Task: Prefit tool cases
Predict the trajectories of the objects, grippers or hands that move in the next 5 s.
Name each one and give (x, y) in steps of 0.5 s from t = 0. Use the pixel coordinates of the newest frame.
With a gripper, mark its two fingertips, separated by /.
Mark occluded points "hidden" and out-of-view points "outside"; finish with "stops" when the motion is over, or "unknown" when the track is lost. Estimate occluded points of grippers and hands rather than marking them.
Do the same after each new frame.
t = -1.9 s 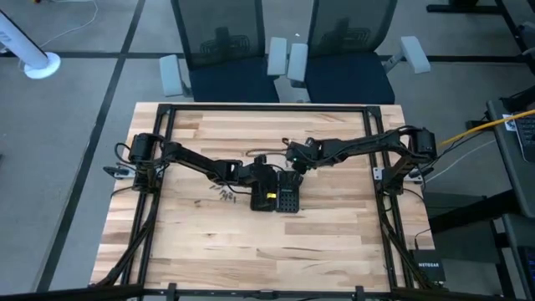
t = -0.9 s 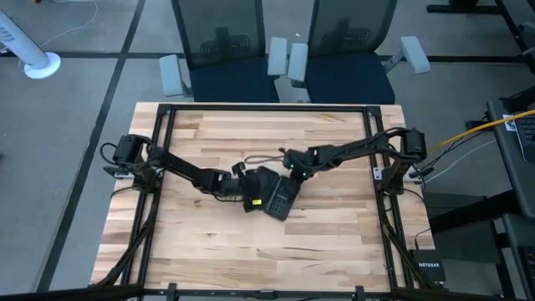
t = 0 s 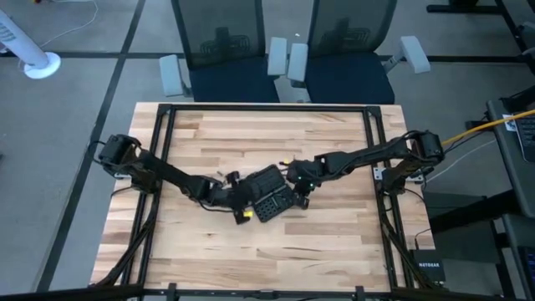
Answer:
black tool bit case: (270, 193) (272, 192) (274, 190) (276, 187) stops
robot's left gripper: (255, 198)/(255, 198) (252, 209)/(252, 209) (257, 197)/(257, 197) (256, 195)/(256, 195) (273, 192)/(273, 192) stops
robot's right gripper: (294, 192)/(294, 192) (295, 185)/(295, 185) (294, 189)/(294, 189) (297, 194)/(297, 194) (297, 195)/(296, 188) (297, 195)/(296, 190) (297, 195)/(297, 192) (294, 193)/(294, 193) (308, 175)/(308, 175) (307, 169)/(309, 163) (295, 187)/(296, 181)

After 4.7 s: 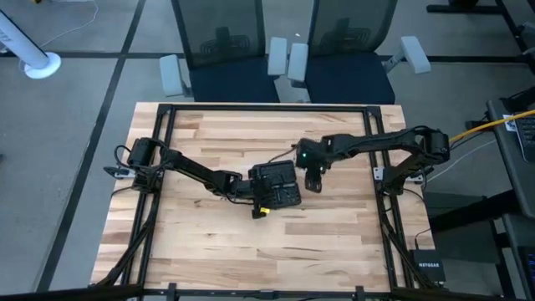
robot's left gripper: (272, 194)/(272, 194) (275, 192)/(275, 192) (275, 192)/(275, 192) (275, 193)/(275, 193) (274, 194)/(274, 194) (273, 192)/(273, 192) (270, 188)/(270, 188) (254, 189)/(254, 189) (255, 195)/(255, 195) (264, 195)/(264, 195) (278, 193)/(278, 193)
robot's right gripper: (306, 184)/(307, 176) (296, 187)/(296, 181) (296, 191)/(296, 185) (296, 188)/(296, 188) (299, 177)/(299, 177) (311, 156)/(311, 156) (292, 184)/(294, 176) (290, 195)/(291, 187) (300, 194)/(301, 188) (301, 195)/(303, 188) (307, 201)/(308, 194)

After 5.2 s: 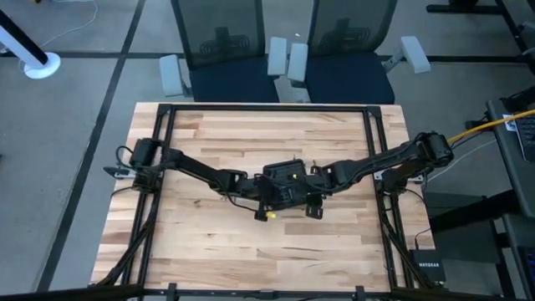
robot's right gripper: (306, 201)/(307, 194) (308, 202)/(310, 196) (304, 204)/(306, 197) (309, 198)/(309, 197) (316, 178)/(318, 175) (306, 200)/(307, 193) (305, 201)/(305, 195) (306, 197)/(306, 197) (304, 191)/(304, 191) (322, 164)/(322, 163) (311, 184)/(313, 177)

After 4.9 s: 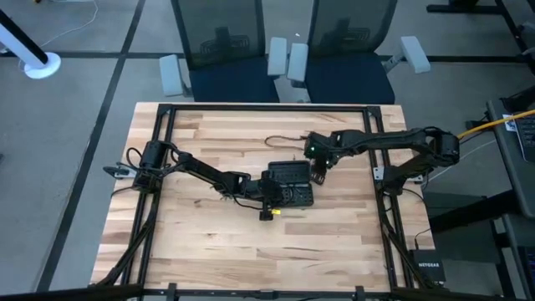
robot's right gripper: (312, 174)/(315, 168) (305, 198)/(305, 192) (305, 197)/(305, 192) (305, 196)/(305, 194) (306, 183)/(306, 183) (320, 165)/(322, 164) (314, 189)/(316, 183) (305, 195)/(306, 188) (304, 192)/(304, 192) (306, 184)/(306, 183) (303, 186)/(303, 186)

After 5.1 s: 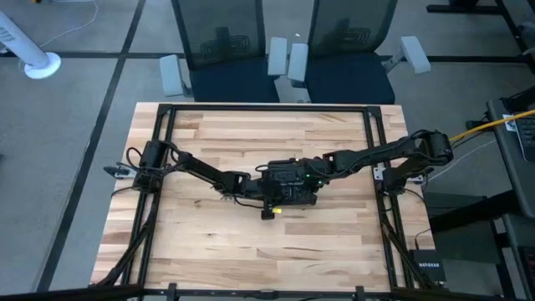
robot's left gripper: (285, 195)/(285, 195) (290, 195)/(290, 195) (288, 191)/(288, 191) (284, 184)/(284, 184) (275, 181)/(275, 181) (274, 196)/(274, 196) (279, 195)/(279, 195) stops
robot's right gripper: (303, 187)/(303, 187) (299, 188)/(299, 188) (295, 182)/(295, 182) (325, 168)/(325, 168) (315, 168)/(318, 165) (304, 192)/(306, 184) (299, 198)/(300, 192) (299, 195)/(301, 189) (301, 192)/(301, 191) (308, 170)/(308, 169) (320, 164)/(323, 160)

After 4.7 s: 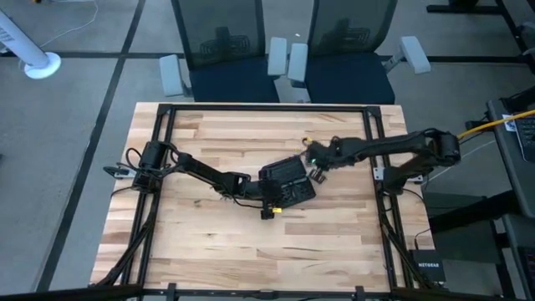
robot's right gripper: (320, 161)/(320, 161) (313, 176)/(318, 168) (305, 196)/(306, 189) (303, 198)/(304, 193) (300, 194)/(300, 194) (322, 159)/(322, 159) (305, 175)/(309, 170) (301, 190)/(302, 182) (300, 192)/(301, 185) (300, 186)/(300, 186) (320, 165)/(320, 165)

